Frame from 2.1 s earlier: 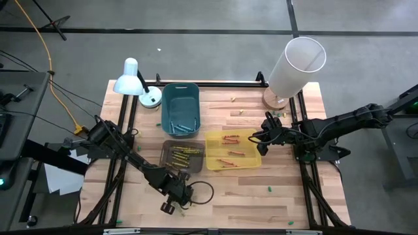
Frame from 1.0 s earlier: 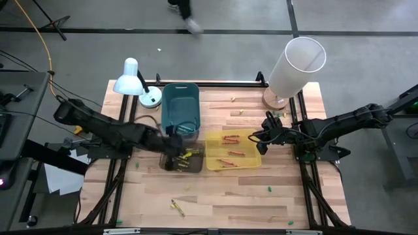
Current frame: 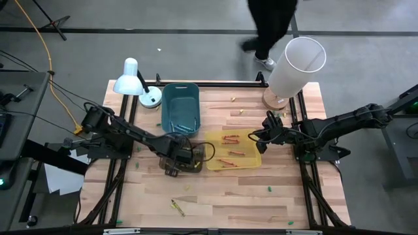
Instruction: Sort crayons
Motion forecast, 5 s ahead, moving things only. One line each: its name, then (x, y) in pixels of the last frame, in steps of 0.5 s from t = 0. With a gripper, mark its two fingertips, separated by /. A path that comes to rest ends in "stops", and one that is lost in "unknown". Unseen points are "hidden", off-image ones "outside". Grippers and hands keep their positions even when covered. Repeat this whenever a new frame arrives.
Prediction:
robot's left gripper: (181, 158)/(181, 158) (181, 157)/(181, 157) (181, 157)/(181, 159) (183, 151)/(180, 158) (192, 155)/(191, 164) (194, 180)/(189, 188) (195, 201)/(190, 209) (183, 210)/(178, 217) (183, 207)/(179, 213) (190, 202)/(190, 202) (197, 157)/(197, 157)

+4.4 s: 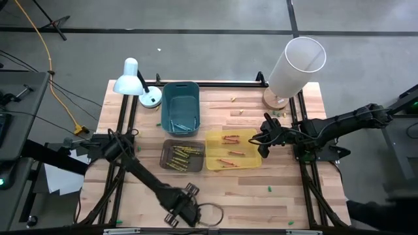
robot's left gripper: (186, 206)/(186, 206) (198, 170)/(198, 170) (185, 142)/(185, 142) (189, 154)/(189, 154) (182, 159)/(182, 159) (182, 156)/(182, 156) (182, 153)/(180, 158) (184, 149)/(183, 155) (169, 121)/(169, 125) (141, 108)/(141, 108) (152, 116)/(152, 116)

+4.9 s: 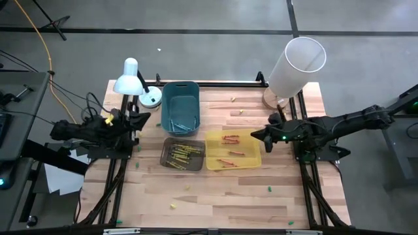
robot's left gripper: (151, 114)/(151, 114) (157, 115)/(157, 115) (158, 117)/(158, 117) (159, 118)/(159, 118) (163, 123)/(163, 123) stops
robot's right gripper: (251, 134)/(251, 134) (259, 130)/(259, 130) (268, 129)/(268, 129) (264, 133)/(264, 133) stops

